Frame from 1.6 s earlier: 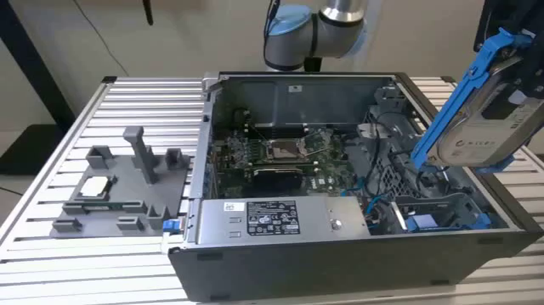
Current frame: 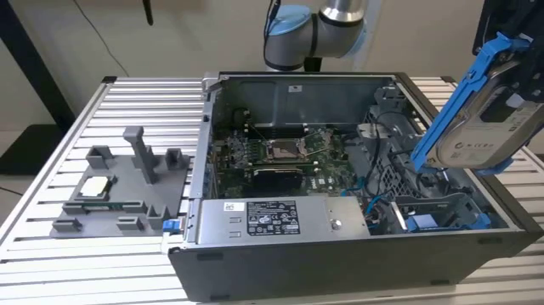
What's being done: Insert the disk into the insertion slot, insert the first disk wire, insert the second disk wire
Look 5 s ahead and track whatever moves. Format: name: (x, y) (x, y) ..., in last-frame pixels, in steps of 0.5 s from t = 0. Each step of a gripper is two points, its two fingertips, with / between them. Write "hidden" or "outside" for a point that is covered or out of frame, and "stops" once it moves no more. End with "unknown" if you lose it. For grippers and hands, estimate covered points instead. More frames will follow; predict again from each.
hard disk in blue caddy: (494, 110) (493, 112) (492, 115) (491, 117) (490, 119) (488, 121) (487, 124) (486, 126) (484, 128) (483, 130) (482, 133)
gripper: (475, 107)/(489, 120) (474, 110)/(488, 123) (473, 113)/(487, 126) (472, 114)/(485, 128) (472, 115)/(485, 128) (471, 116)/(484, 129) (470, 119)/(483, 132) (468, 122)/(481, 135) (467, 124)/(480, 137) (466, 126)/(479, 139) (465, 128)/(477, 141)

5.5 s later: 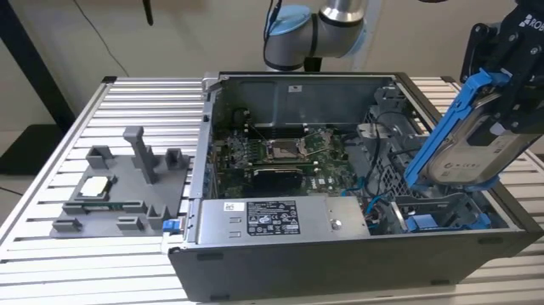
hard disk in blue caddy: (480, 136) (478, 139) (476, 141) (474, 143) (473, 145) (471, 147) (470, 148) (468, 150) (467, 152) (465, 154) (464, 156)
gripper: (463, 130)/(476, 144) (461, 134)/(473, 147) (460, 136)/(472, 149) (459, 138)/(470, 151) (458, 139)/(469, 153) (456, 141)/(468, 155) (455, 143)/(467, 157) (454, 145)/(465, 159) (453, 147)/(464, 161) stops

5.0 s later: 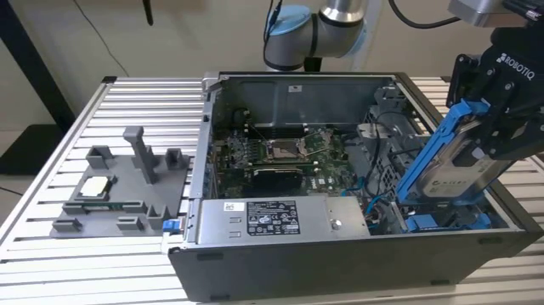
hard disk in blue caddy: (464, 156) (462, 158) (461, 160) (461, 162) (460, 164) (458, 167) (457, 169) (456, 171) (453, 175) (450, 179) (448, 182)
gripper: (450, 150)/(461, 164) (449, 152)/(460, 166) (447, 155)/(457, 169) (448, 156)/(459, 170) (449, 158)/(460, 172) (450, 160)/(460, 174) (450, 162)/(460, 176) (448, 165)/(458, 179) (445, 170)/(455, 184) (441, 174)/(451, 188) (439, 178)/(448, 192)

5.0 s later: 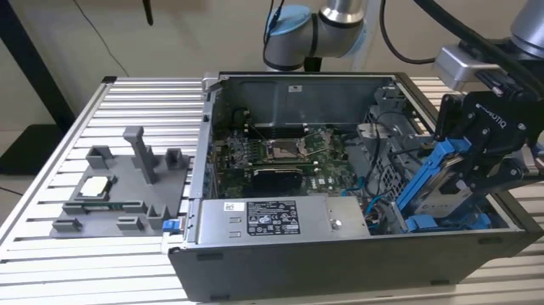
hard disk in blue caddy: (448, 182) (438, 200) (422, 229) stops
gripper: (439, 178)/(448, 192) (439, 178)/(448, 192) (437, 176)/(450, 194) (440, 172)/(453, 191) (440, 170)/(453, 189) (444, 162)/(458, 181) (442, 156)/(456, 175) (434, 150)/(447, 168) (430, 145)/(442, 162) (427, 144)/(440, 161) (424, 145)/(436, 162)

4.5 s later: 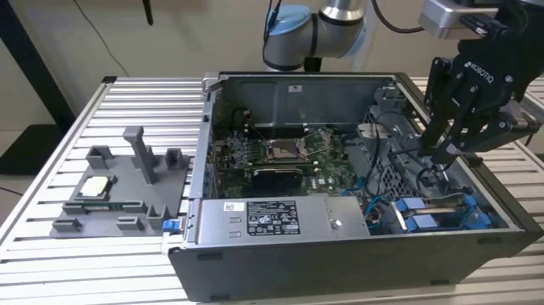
gripper: (427, 144)/(440, 161) (424, 145)/(436, 162) (422, 140)/(433, 158) (421, 140)/(431, 157) (421, 140)/(432, 157) (423, 140)/(433, 158) (423, 144)/(431, 156) stops

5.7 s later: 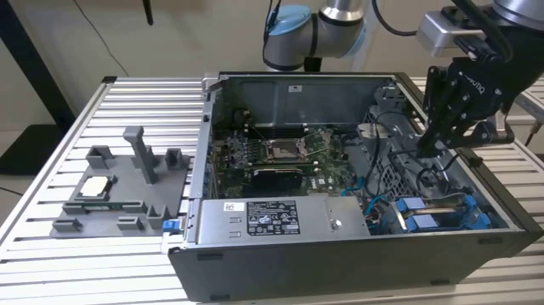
gripper: (425, 149)/(428, 154) (425, 150)/(428, 156) (425, 152)/(429, 157) (426, 154)/(429, 159) (427, 155)/(430, 160) (427, 156)/(431, 161) (427, 156)/(431, 161) (429, 157)/(432, 162) (430, 160)/(434, 165) (435, 162)/(439, 167) (440, 164)/(443, 169)

